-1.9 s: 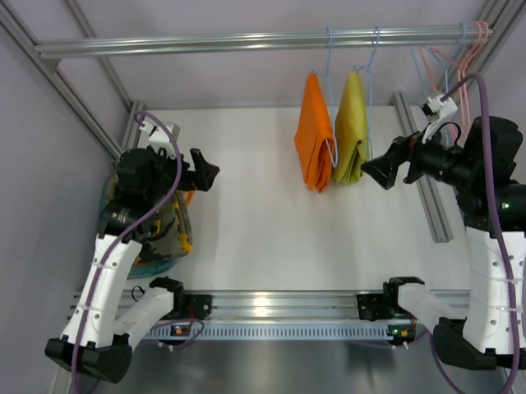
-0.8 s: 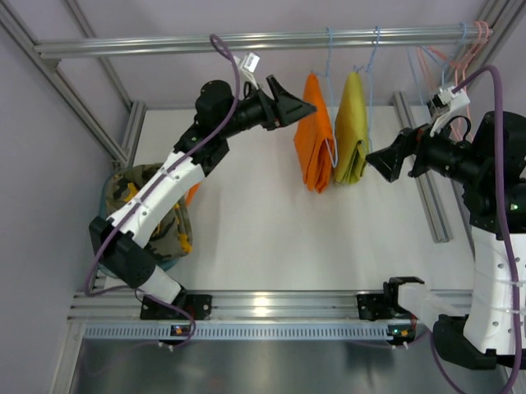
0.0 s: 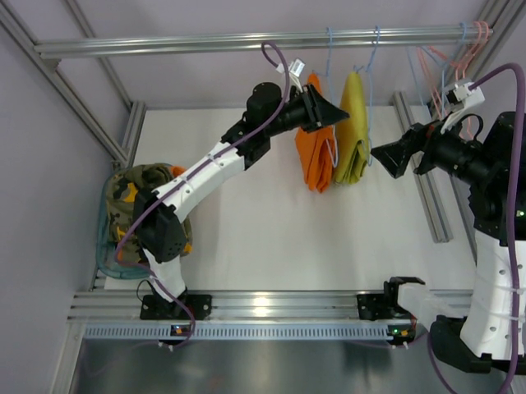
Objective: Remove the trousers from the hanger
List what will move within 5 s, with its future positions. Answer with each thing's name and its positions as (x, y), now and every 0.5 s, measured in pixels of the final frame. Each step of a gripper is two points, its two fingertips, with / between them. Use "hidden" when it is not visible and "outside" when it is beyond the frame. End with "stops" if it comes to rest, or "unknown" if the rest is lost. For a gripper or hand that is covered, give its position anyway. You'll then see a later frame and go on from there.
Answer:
orange trousers: (316, 137) (323, 130) (320, 118) (312, 120) (294, 137) (290, 145) (283, 161) (291, 164) (303, 158) (305, 154) (300, 154)
light blue wire hanger: (328, 104) (333, 99) (323, 104) (310, 112) (295, 121) (290, 128) (289, 139) (295, 138) (303, 130) (304, 125) (306, 122)
robot's left gripper: (346, 115)/(350, 114) (348, 113)/(348, 113) (341, 118)/(342, 118) (322, 136)/(322, 136) (307, 142)/(308, 142) (305, 147)/(305, 147) (279, 130)/(294, 138) (237, 171)/(257, 194) (272, 183)/(289, 210) (286, 177)/(301, 191) (279, 167)/(300, 187)
robot's right gripper: (373, 149)/(401, 137) (373, 148)/(401, 137) (372, 142)/(398, 131) (363, 130)/(382, 123) (309, 112)/(323, 108) (277, 114)/(283, 113) (273, 123)/(273, 123) (280, 126)/(280, 126) (290, 113)/(290, 113) (292, 108)/(292, 108) (292, 105)/(292, 105)

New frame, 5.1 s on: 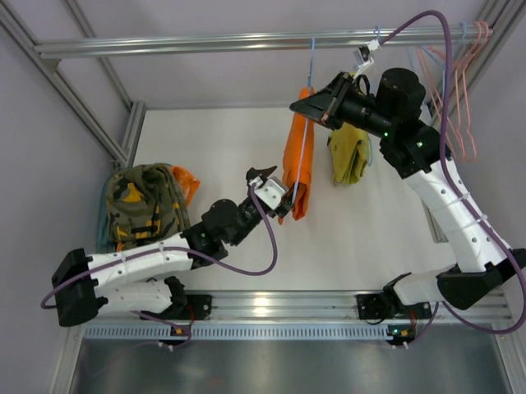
orange trousers: (298, 155) (301, 150) (302, 149) (302, 157) (295, 146) (282, 153) (266, 112) (163, 93) (58, 182) (105, 213) (145, 194)
light blue wire hanger: (306, 122) (309, 117) (310, 117) (309, 123) (313, 122) (306, 141) (310, 149) (314, 154) (316, 154) (319, 155) (321, 157)
robot's left gripper: (277, 166)/(298, 186) (273, 166)/(295, 185) (276, 165)/(298, 184) (284, 157)/(304, 172) (284, 156)/(285, 157) (272, 118)/(273, 119) (255, 58)/(256, 59) (141, 38)/(143, 38) (4, 165)/(6, 164) (64, 196)/(66, 195) (123, 162)/(126, 162)
robot's right gripper: (292, 105)/(292, 105) (295, 99)/(295, 99) (296, 97)/(296, 97) (294, 104)/(294, 104) (302, 105)/(302, 105) (305, 134)/(305, 134) (307, 148)/(307, 148) (311, 154)/(311, 154) (314, 156)/(314, 156) (317, 157)/(317, 157) (318, 160)/(318, 160)

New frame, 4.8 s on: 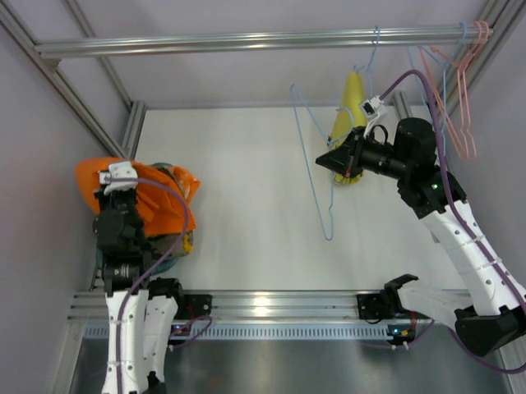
orange trousers: (141, 195) (152, 191) stops
light blue wire hanger: (320, 157) (323, 157) (321, 168) (304, 198) (296, 215) (292, 216) (287, 212) (285, 208) (289, 197) (316, 173) (401, 142)
robot's left gripper: (105, 173)/(106, 172) (128, 167)/(147, 168) (143, 148)/(176, 165) (217, 146)/(229, 176) (279, 182)/(278, 203) (277, 195)/(277, 195) (268, 189)/(268, 189) (269, 188)/(269, 188) (267, 181)/(269, 192) (221, 118)/(246, 155) (193, 118)/(223, 148)
robot's right gripper: (317, 159)/(317, 159) (322, 161)/(322, 161) (319, 174)/(319, 174) (298, 205)/(298, 205) (283, 216)/(283, 216) (281, 219)/(286, 208) (307, 217)/(317, 196) (317, 235)/(324, 223) (321, 230)/(321, 230) (343, 216)/(343, 216) (422, 204)/(422, 204)

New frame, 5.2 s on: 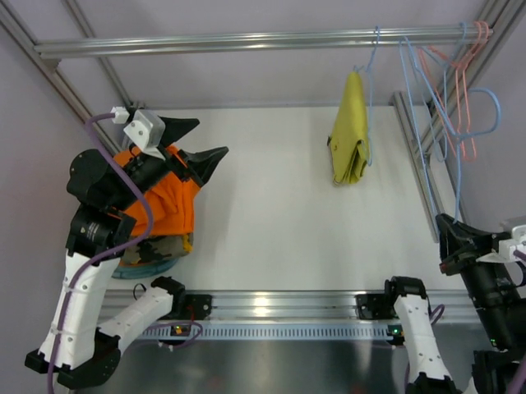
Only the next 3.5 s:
light blue wire hanger: (441, 129) (431, 145) (429, 98) (432, 95) stops
robot's left gripper: (198, 120)/(226, 148) (202, 134)/(228, 162) (208, 150)/(231, 178) (212, 150)/(235, 176) (210, 162)/(235, 180) (195, 175)/(222, 188) (177, 175)/(208, 184) (162, 175)/(194, 184)
robot's right gripper: (441, 211)/(441, 211) (436, 189)/(436, 189) (437, 139)/(437, 139) (445, 129)/(445, 129) (432, 139)/(441, 139) (423, 148)/(462, 147) (413, 147)/(455, 134) (372, 195)/(396, 179)

